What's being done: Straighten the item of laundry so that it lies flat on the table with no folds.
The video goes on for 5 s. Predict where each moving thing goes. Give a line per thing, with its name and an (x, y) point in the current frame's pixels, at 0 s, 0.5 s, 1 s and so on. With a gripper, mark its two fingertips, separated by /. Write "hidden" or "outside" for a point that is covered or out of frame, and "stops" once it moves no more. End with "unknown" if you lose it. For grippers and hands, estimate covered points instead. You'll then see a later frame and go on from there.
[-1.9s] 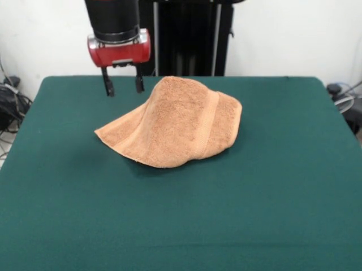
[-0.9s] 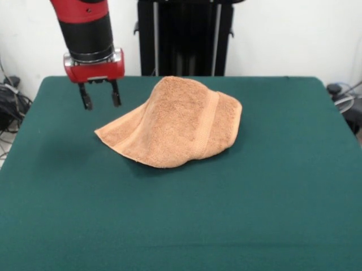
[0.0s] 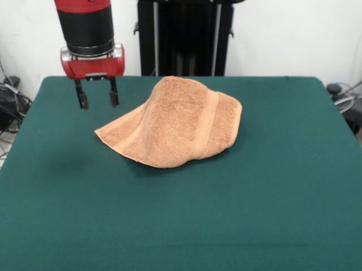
gripper: (113, 106)/(91, 108) (127, 109)/(106, 112) (141, 114)/(121, 119) (141, 123)/(122, 127) (125, 128)/(103, 132) (117, 123)/(95, 126) (120, 108)/(99, 111) (125, 101)/(106, 104) (139, 106)/(121, 110) (141, 107)/(124, 111) (125, 105)/(107, 108)

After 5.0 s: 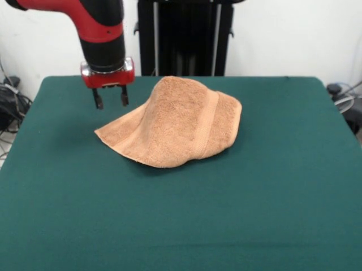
orange towel: (174, 124) (174, 124) (174, 124) (174, 124) (174, 124) (172, 123) (171, 123) (169, 122) (164, 120) (162, 120) (160, 126)
gripper: (125, 105)/(107, 108) (115, 110)/(96, 112) (119, 115)/(101, 118) (127, 117)/(109, 121) (128, 118)/(111, 121) (125, 119)/(114, 121) (120, 120)/(120, 120) (117, 113)/(117, 113) (101, 96)/(101, 96) (101, 96)/(101, 96) (92, 91)/(92, 91)

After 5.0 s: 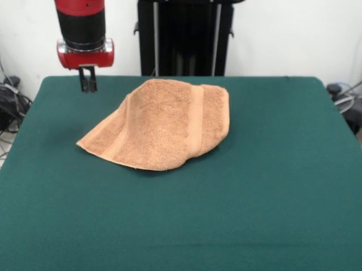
gripper: (91, 91)/(91, 91) (70, 87)/(70, 87) (64, 88)/(64, 88) (66, 89)/(66, 89) (70, 99)/(70, 99) (86, 103)/(77, 103) (104, 101)/(85, 103) (110, 103)/(91, 106) (122, 108)/(104, 111) (125, 116)/(108, 120) (115, 121)/(97, 124)

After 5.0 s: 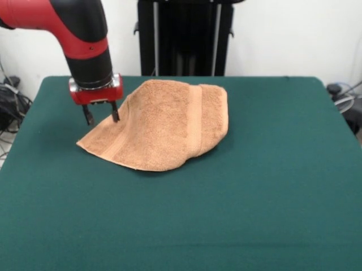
gripper: (116, 121)/(98, 124) (100, 120)/(81, 122) (95, 122)/(75, 124) (95, 127)/(75, 129) (106, 131)/(87, 133) (116, 133)/(98, 136) (117, 133)/(99, 137) (118, 133)/(99, 136) (116, 134)/(101, 136) (110, 135)/(109, 135) (110, 124)/(110, 124)

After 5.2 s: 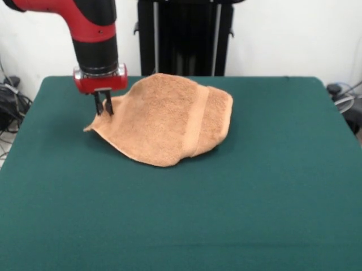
orange towel: (163, 119) (162, 114) (162, 119) (156, 122) (148, 128) (141, 134) (140, 135) (138, 145) (136, 154) stops
gripper: (108, 115)/(108, 115) (109, 101)/(109, 101) (107, 111)/(107, 111) (92, 114)/(92, 114) (79, 124)/(79, 124) (73, 132)/(73, 132) (72, 132)/(72, 132) (79, 132)/(70, 135) (88, 131)/(66, 140) (90, 124)/(69, 133) (110, 108)/(90, 116)

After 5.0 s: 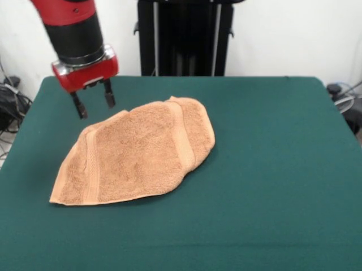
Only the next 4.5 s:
gripper: (109, 108)/(89, 117) (132, 94)/(114, 103) (144, 87)/(127, 95) (158, 72)/(142, 80) (173, 64)/(157, 70) (177, 59)/(161, 65) (196, 63)/(180, 69) (213, 72)/(195, 75) (211, 73)/(193, 75) (208, 91)/(190, 94)

